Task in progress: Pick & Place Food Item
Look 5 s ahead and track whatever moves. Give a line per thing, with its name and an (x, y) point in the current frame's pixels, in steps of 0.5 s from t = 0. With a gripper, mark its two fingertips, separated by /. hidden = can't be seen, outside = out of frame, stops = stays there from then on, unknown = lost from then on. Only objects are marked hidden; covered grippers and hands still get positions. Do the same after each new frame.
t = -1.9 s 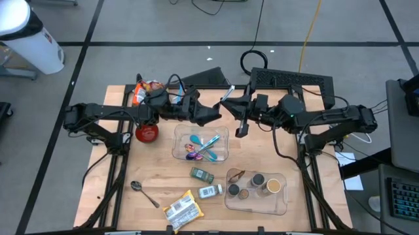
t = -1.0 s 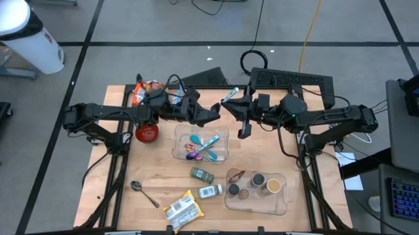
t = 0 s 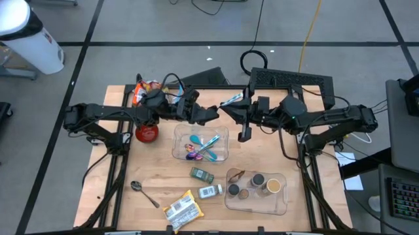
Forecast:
spoon with blue patterned handle: (225, 104) (226, 106) (227, 107) (227, 107) (227, 107) (221, 101) (213, 100) (203, 112) (200, 116) (198, 119) (198, 119)
robot's left gripper: (219, 115)/(217, 114) (218, 112)/(216, 111) (218, 112)/(216, 111) (218, 112)/(216, 111) (217, 112)/(216, 112) (217, 110)/(217, 110) (199, 101)/(199, 101) (191, 112)/(192, 112) (190, 115)/(190, 116) (189, 118)/(189, 119) (188, 119)/(188, 119)
robot's right gripper: (219, 109)/(219, 108) (219, 111)/(219, 111) (219, 111)/(219, 111) (219, 112)/(219, 111) (219, 111)/(219, 111) (221, 111)/(221, 102) (248, 101)/(250, 88) (224, 114)/(227, 101) (199, 122)/(201, 110) (200, 121)/(202, 112) (201, 119)/(201, 118)

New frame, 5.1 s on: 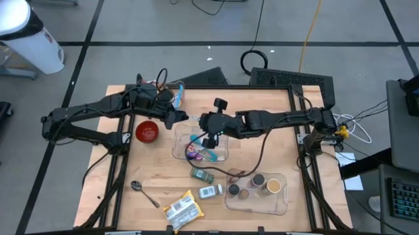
spoon with blue patterned handle: (198, 119) (200, 117) (196, 124) (193, 136) (191, 146) (196, 147) (197, 149) stops
robot's left gripper: (188, 118)/(189, 119) (190, 109)/(189, 112) (175, 88)/(171, 95) (143, 86)/(137, 96) (145, 93)/(140, 101) (146, 94)/(141, 102) (147, 96)/(143, 104) (147, 94)/(143, 103) (147, 94)/(143, 103) (149, 94)/(145, 102) (155, 97)/(151, 104)
robot's right gripper: (200, 118)/(201, 118) (202, 114)/(202, 114) (202, 127)/(202, 127) (196, 143)/(196, 142) (196, 147)/(196, 147) (200, 147)/(200, 147) (205, 150)/(205, 149) (202, 151)/(203, 149) (198, 148)/(200, 142) (180, 130)/(182, 124) (169, 121)/(171, 115)

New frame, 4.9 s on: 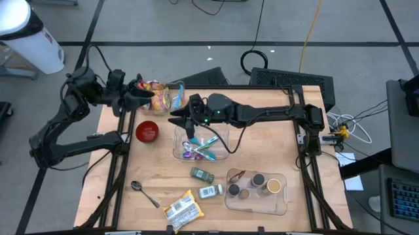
robot's left gripper: (155, 95)/(151, 101) (147, 112)/(142, 119) (146, 127)/(144, 134) (161, 140)/(159, 150) (146, 171)/(143, 182) (138, 188)/(134, 199) (143, 199)/(138, 210) (147, 196)/(140, 206) (145, 191)/(140, 200) (143, 192)/(140, 200) (143, 194)/(143, 195)
robot's right gripper: (169, 120)/(171, 114) (184, 133)/(184, 126) (195, 141)/(196, 133) (197, 143)/(198, 136) (192, 141)/(193, 134) (190, 148)/(191, 141) (194, 177)/(194, 169) (203, 191)/(204, 182) stops

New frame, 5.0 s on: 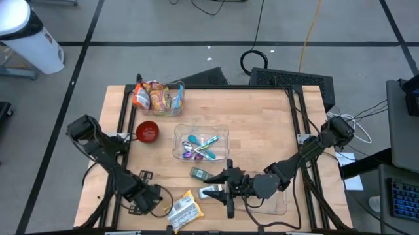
dark metal spoon: (146, 194) (150, 188) (160, 172) (179, 166) (187, 161) (192, 157) (196, 152) (195, 153) (192, 152) (192, 149) (195, 146)
robot's left gripper: (143, 194)/(143, 195) (148, 191)/(148, 191) (158, 174)/(158, 174) (174, 168)/(174, 168) (190, 162)/(190, 162) (192, 161)/(192, 161) (192, 160)/(192, 161) (195, 157)/(194, 160) (202, 146)/(201, 151) (186, 120)/(181, 127) (161, 121)/(155, 129)
robot's right gripper: (203, 192)/(204, 182) (212, 182)/(212, 172) (210, 171)/(210, 161) (206, 167)/(206, 155) (208, 162)/(208, 150) (209, 158)/(208, 152) (209, 156)/(209, 155) (208, 155)/(208, 155) (209, 155)/(209, 155) (206, 149)/(206, 149) (206, 138)/(206, 138)

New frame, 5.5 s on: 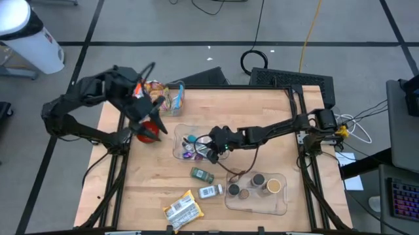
robot's left gripper: (167, 134)/(160, 141) (173, 139)/(167, 146) (176, 137)/(170, 143) (172, 122)/(167, 130) (155, 94)/(155, 100) (152, 94)/(153, 100) (154, 95)/(154, 100) (154, 95)/(154, 100) (154, 95)/(154, 100) (154, 94)/(154, 100) (156, 100)/(153, 106)
robot's right gripper: (206, 145)/(206, 145) (208, 145)/(208, 144) (207, 146)/(209, 142) (203, 134)/(206, 129) (222, 115)/(224, 109) (236, 123)/(237, 117) (235, 145)/(234, 138) (223, 152)/(222, 143) (212, 159)/(210, 151) (210, 164)/(208, 155) (207, 151)/(206, 144)

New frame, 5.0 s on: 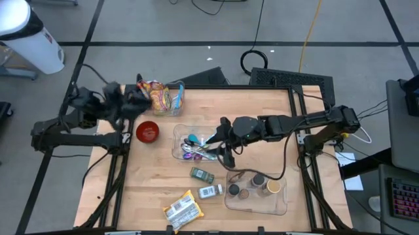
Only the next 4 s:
robot's left gripper: (156, 100)/(153, 106) (170, 154)/(166, 159) (159, 185)/(157, 191) (165, 199)/(163, 205) (179, 200)/(178, 206) (187, 194)/(187, 199) (189, 191)/(190, 196) (189, 199)/(190, 204) (188, 201)/(188, 202)
robot's right gripper: (207, 151)/(206, 144) (205, 140)/(207, 133) (206, 132)/(208, 126) (208, 137)/(211, 131) (210, 147)/(212, 140) (214, 145)/(215, 138) (219, 142)/(220, 134) stops

